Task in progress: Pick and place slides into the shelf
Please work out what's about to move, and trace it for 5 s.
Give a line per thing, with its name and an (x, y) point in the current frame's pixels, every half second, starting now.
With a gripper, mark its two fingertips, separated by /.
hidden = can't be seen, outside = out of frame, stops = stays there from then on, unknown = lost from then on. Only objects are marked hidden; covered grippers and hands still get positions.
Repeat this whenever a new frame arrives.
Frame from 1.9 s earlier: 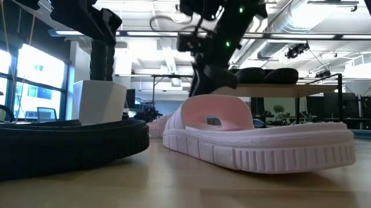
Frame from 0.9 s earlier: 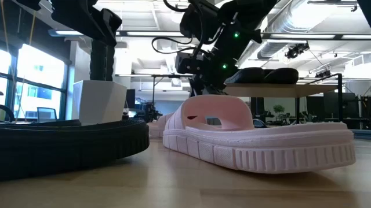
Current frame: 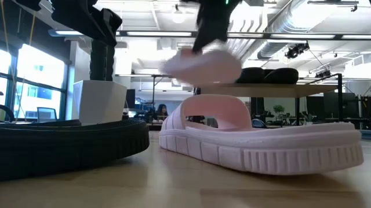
pink slide sandal: (202, 66) (238, 8) (336, 62) (340, 102) (337, 119) (327, 121) (323, 122) (324, 123) stops
robot's left gripper: (117, 40)/(107, 35) (117, 39)/(107, 35) (118, 38)/(107, 34) (120, 36)/(110, 31) (123, 33)/(113, 29) (125, 30)/(116, 26) (125, 30)/(116, 26) (125, 31)/(116, 26) (125, 30)/(116, 26) (121, 28)/(111, 23) (121, 27)/(110, 23)
robot's right gripper: (195, 50)/(195, 50) outside (333, 46)/(333, 46) (337, 99)/(337, 99) (330, 105)/(330, 105) (319, 107)/(319, 107) (319, 108)/(319, 108) (319, 110)/(320, 106) (299, 80)/(301, 77) (309, 37)/(310, 37) (334, 98)/(334, 98)

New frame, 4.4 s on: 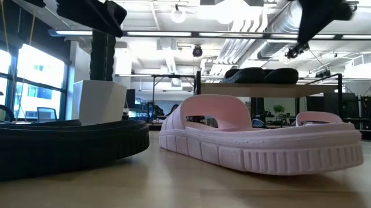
pink slide sandal: (325, 126) (325, 126) (325, 126) (325, 126) (325, 126) (322, 125) (319, 125) (316, 125) (313, 125) stops
robot's right gripper: (302, 43)/(302, 44) (335, 88)/(335, 88) (320, 113)/(320, 113) (317, 137)/(317, 137) (335, 141)/(335, 141) (333, 135)/(333, 135) (334, 139)/(334, 139) (335, 137)/(335, 137) (330, 135)/(330, 135) (337, 132)/(337, 132) (340, 133)/(340, 133)

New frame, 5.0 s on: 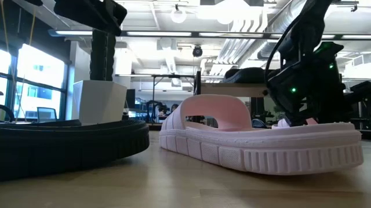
pink slide sandal: (257, 138) (257, 138) (257, 138) (257, 138) (257, 138) (257, 138) (255, 137) (242, 132) (226, 112) (238, 49) (254, 15)
robot's left gripper: (121, 28)/(110, 23) (116, 24)/(103, 17) (117, 22)/(104, 16) (118, 19)/(105, 12) outside outside outside outside outside outside outside
robot's right gripper: (339, 133)/(339, 133) (310, 98)/(310, 98) outside outside outside (205, 35)/(199, 33) (215, 90)/(208, 82) (207, 113)/(203, 104) (204, 111)/(204, 110) (225, 52)/(225, 52) (257, 5)/(257, 5)

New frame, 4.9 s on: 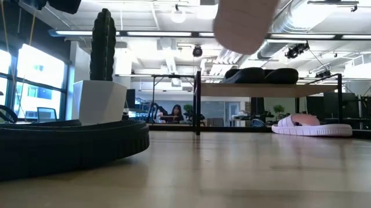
pink slide sandal: (246, 9) (308, 55) (318, 99) (299, 117) (292, 122) (292, 124) stops
robot's left gripper: outside (55, 1)/outside (67, 4)/(55, 1) (91, 19)/(84, 17) (102, 23)/(96, 21) (104, 20)/(97, 18) (104, 20)/(97, 18) (103, 20)/(96, 18) (102, 20)/(96, 18) (100, 18)/(93, 16) (100, 18)/(93, 16)
robot's right gripper: (249, 5)/(249, 5) (324, 50)/(324, 50) (309, 97)/(309, 97) (289, 111)/(289, 111) (280, 113)/(280, 113) (284, 116)/(284, 116) (284, 118)/(283, 114) (290, 109)/(290, 105) (297, 70)/(299, 67) (325, 53)/(329, 56) (313, 124)/(313, 124)

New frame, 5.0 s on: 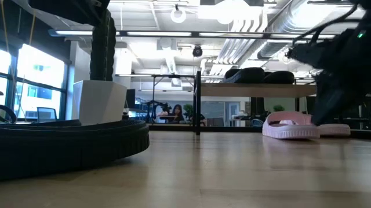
pink slide sandal: (292, 125) (290, 125) (285, 125) (280, 125) stops
robot's left gripper: (100, 18)/(93, 16) (100, 18)/(92, 16) (100, 18)/(92, 17) (100, 19)/(92, 17) (96, 15)/(88, 13) outside outside outside outside outside outside
robot's right gripper: (313, 124)/(313, 124) (304, 136)/(304, 136) (300, 134)/(300, 134) (299, 131)/(299, 131) (301, 132)/(301, 132) (286, 107)/(286, 107) (260, 57)/(260, 57) (264, 49)/(264, 49) stops

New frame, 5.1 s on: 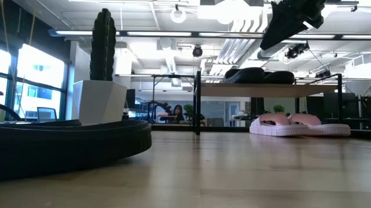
black slide sandal: (51, 144) (64, 133) (72, 126) (72, 128) (72, 130) (82, 118) (93, 69) hidden hidden hidden hidden
robot's left gripper: outside outside outside outside outside (40, 72)/(14, 85) outside outside outside outside outside
robot's right gripper: (262, 49)/(262, 49) (263, 49)/(263, 49) (263, 49)/(263, 49) (262, 48)/(262, 48) (262, 44)/(262, 44) (262, 44)/(262, 44) (262, 44)/(262, 44) outside outside outside outside

